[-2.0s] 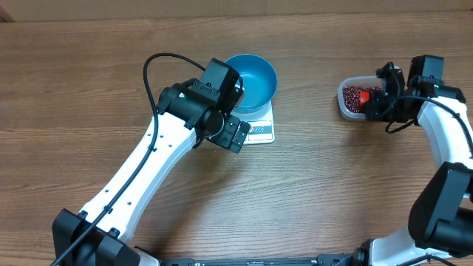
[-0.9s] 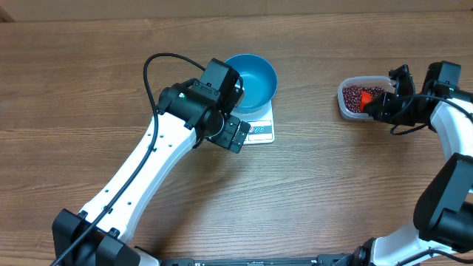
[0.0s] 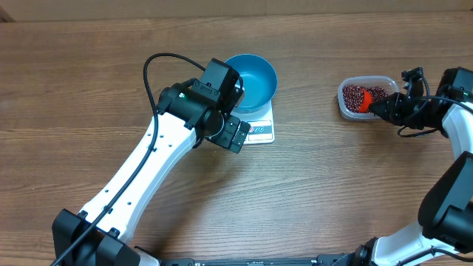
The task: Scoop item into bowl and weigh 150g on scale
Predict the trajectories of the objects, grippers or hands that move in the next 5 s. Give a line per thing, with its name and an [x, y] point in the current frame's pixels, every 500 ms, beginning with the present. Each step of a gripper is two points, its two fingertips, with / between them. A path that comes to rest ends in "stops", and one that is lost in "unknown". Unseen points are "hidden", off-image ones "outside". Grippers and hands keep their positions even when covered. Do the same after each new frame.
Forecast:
red measuring scoop: [367, 102] [367, 100] [367, 100] [368, 97] [369, 94] [370, 91] [368, 79] [327, 69] [266, 63] [258, 61] [259, 62]
robot's right gripper: [371, 108]/[371, 108] [373, 107]/[373, 107] [375, 106]/[375, 106] [383, 106]/[383, 106] [387, 105]/[387, 105] [385, 101]/[385, 101] [385, 92]/[385, 92] [344, 81]/[344, 81] [290, 71]/[290, 71] [281, 70]/[281, 70] [282, 72]/[282, 72]

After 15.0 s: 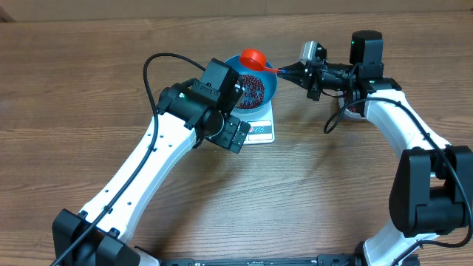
red measuring scoop: [257, 62] [257, 62] [257, 61] [257, 60] [257, 58] [281, 44] [311, 28] [340, 32] [369, 47] [389, 57] [381, 78]
robot's right gripper: [280, 72]/[280, 72] [280, 72]/[280, 72] [280, 72]/[280, 72] [280, 71]/[280, 71] [280, 69]/[280, 69] [280, 57]/[280, 57] [307, 44]/[307, 44] [377, 45]/[377, 45] [379, 62]/[379, 62] [394, 69]/[394, 69] [383, 93]/[383, 93]

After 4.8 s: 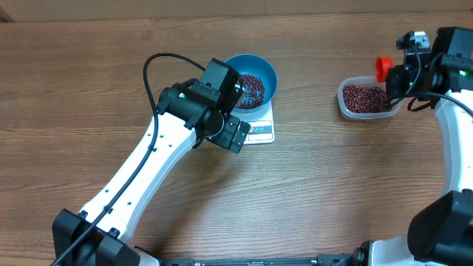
red measuring scoop: [385, 70] [374, 89] [368, 94] [361, 95] [360, 96] [360, 98] [359, 99] [359, 99] [360, 100] [363, 99] [368, 97]
robot's right gripper: [388, 82]/[388, 82] [377, 96]/[377, 96] [372, 98]/[372, 98] [362, 99]/[362, 99] [363, 99]/[363, 99] [364, 103]/[364, 103] [364, 103]/[364, 103] [364, 104]/[364, 104] [369, 105]/[369, 105] [372, 105]/[372, 105] [384, 105]/[384, 105]

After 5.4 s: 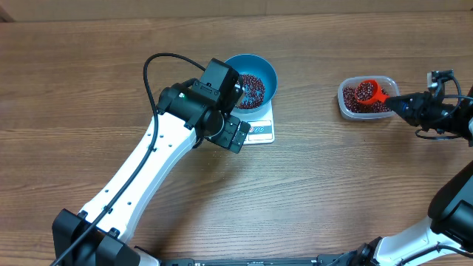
red measuring scoop: [370, 93] [369, 91] [328, 82] [286, 72] [266, 71] [257, 73] [254, 76] [253, 77] [252, 76] [254, 72] [256, 69]
robot's right gripper: [386, 102]/[386, 102] [385, 100]/[385, 100] [352, 93]/[352, 93] [306, 78]/[306, 78] [275, 77]/[275, 77] [273, 78]/[273, 78] [273, 81]/[273, 81] [272, 83]/[272, 83] [272, 83]/[272, 83] [273, 72]/[273, 72] [277, 74]/[277, 74]

